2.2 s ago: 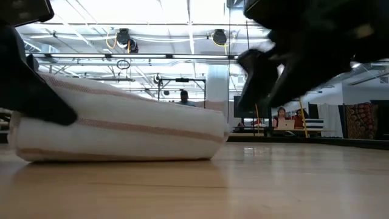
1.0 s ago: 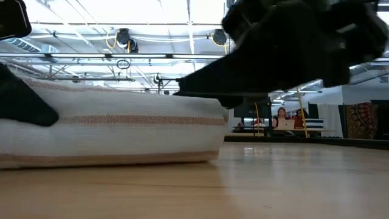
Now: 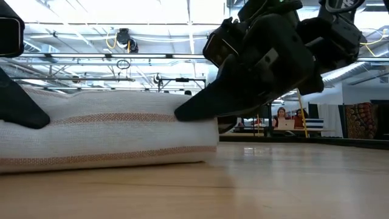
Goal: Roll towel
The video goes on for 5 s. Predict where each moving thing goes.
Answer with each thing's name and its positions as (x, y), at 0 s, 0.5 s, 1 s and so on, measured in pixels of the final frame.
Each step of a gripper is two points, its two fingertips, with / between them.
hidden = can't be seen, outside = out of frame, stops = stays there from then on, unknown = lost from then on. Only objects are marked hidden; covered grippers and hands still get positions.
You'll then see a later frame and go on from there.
white towel with red stripes: (102, 129) (104, 130) (107, 129) (110, 130) (114, 131) (116, 132) (118, 133) (119, 135) (120, 136) (119, 136) (110, 130)
robot's left gripper: (37, 146)/(39, 135) (46, 141)/(47, 122) (24, 98)/(12, 73) (91, 52)/(78, 36) (100, 99)/(86, 108) (104, 120)/(94, 135) (109, 97)/(101, 108) (105, 116)/(90, 138) (100, 141)/(88, 166) (95, 152)/(90, 163) (84, 135)/(81, 133)
robot's right gripper: (175, 115)/(171, 122) (177, 126)/(176, 128) (179, 134)/(179, 135) (176, 133)/(177, 135) (177, 134)/(177, 136) (178, 135)/(178, 137) (179, 138)/(180, 140) (179, 139)/(180, 140) (180, 140)/(180, 141) (185, 134)/(185, 139) (213, 60)/(193, 69)

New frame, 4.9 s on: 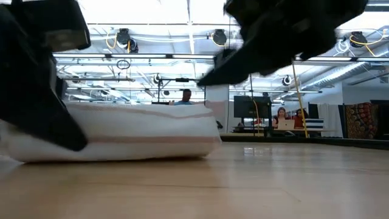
white towel with red stripes: (111, 131) (109, 126) (109, 129) (111, 131) (114, 131) (116, 132) (118, 132) (126, 134) (135, 129) (138, 128) (143, 128)
robot's left gripper: (85, 145)/(83, 146) (84, 134)/(86, 123) (75, 149)/(76, 135) (80, 150)/(82, 135) (84, 150)/(86, 134) (87, 151)/(90, 136) (90, 151)/(93, 136) (97, 149)/(100, 135) (112, 111)/(114, 71) (121, 46)/outside (121, 90)/(102, 72)
robot's right gripper: (211, 80)/(197, 89) (212, 74)/(189, 78) (192, 97)/(172, 95) (163, 140)/(153, 126) (165, 128)/(156, 113) (187, 98)/(172, 97) (170, 97)/(157, 103) (169, 142)/(160, 134) (180, 158)/(169, 146) (181, 160)/(170, 148) (173, 155)/(172, 153)

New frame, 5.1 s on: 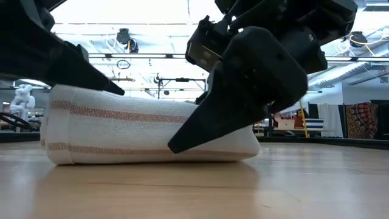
white towel with red stripes: (145, 128) (145, 130) (146, 130) (147, 130) (147, 130) (148, 129) (145, 133) (142, 134) (143, 136) (144, 143) (140, 142)
robot's left gripper: (123, 93)/(104, 83) (121, 118)/(104, 123) (117, 133)/(101, 137) (121, 143)/(104, 148) (121, 144)/(103, 149) (114, 156)/(98, 161) (110, 145)/(87, 138) (64, 82)/(30, 49) (122, 72)/(119, 50) (113, 125)/(113, 124) (110, 123)/(110, 122)
robot's right gripper: (173, 153)/(171, 154) (170, 152)/(172, 155) (176, 143)/(174, 145) (198, 80)/(187, 94) (158, 33)/(151, 55) (155, 63)/(154, 66) (154, 132)/(154, 133) (153, 134)/(153, 134) (153, 133)/(153, 133) (154, 136)/(154, 136) (174, 96)/(174, 96)

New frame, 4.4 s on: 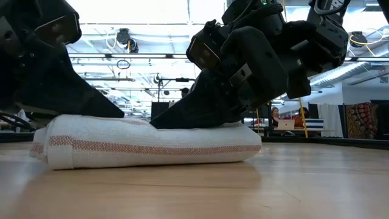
white towel with red stripes: (145, 143) (140, 142) (136, 141) (133, 135) (137, 137) (148, 138) (150, 136) stops
robot's left gripper: (115, 125)/(115, 123) (110, 126)/(110, 124) (114, 110)/(112, 108) (113, 63)/(112, 59) (81, 116)/(79, 114) (110, 120)/(109, 120) (112, 105)/(112, 104) (126, 37)/(125, 35) outside (144, 48)/(143, 46) (130, 64)/(129, 62)
robot's right gripper: (154, 136)/(154, 136) (167, 94)/(167, 94) (180, 130)/(180, 130) (174, 97)/(174, 97) (190, 109)/(190, 109) (191, 126)/(191, 126) (188, 111)/(188, 111) (218, 51)/(218, 51) (273, 37)/(273, 37) (286, 54)/(286, 54) (295, 64)/(295, 64)

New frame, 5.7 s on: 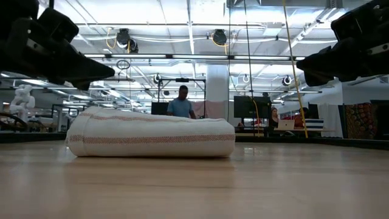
robot's left gripper: (114, 73)/(112, 72) (106, 67)/(106, 67) (95, 56)/(94, 56) (85, 32)/(85, 32) (93, 46)/(93, 46) (99, 53)/(99, 53) (100, 55)/(100, 55) (99, 58)/(99, 58) (98, 57)/(98, 57) (97, 52)/(97, 52) (96, 52)/(96, 52)
robot's right gripper: (296, 65)/(296, 65) (292, 65)/(292, 65) (293, 59)/(293, 59) (297, 55)/(297, 55) (294, 59)/(294, 59) (291, 67)/(291, 67) (299, 63)/(299, 63) (309, 56)/(309, 56) stops

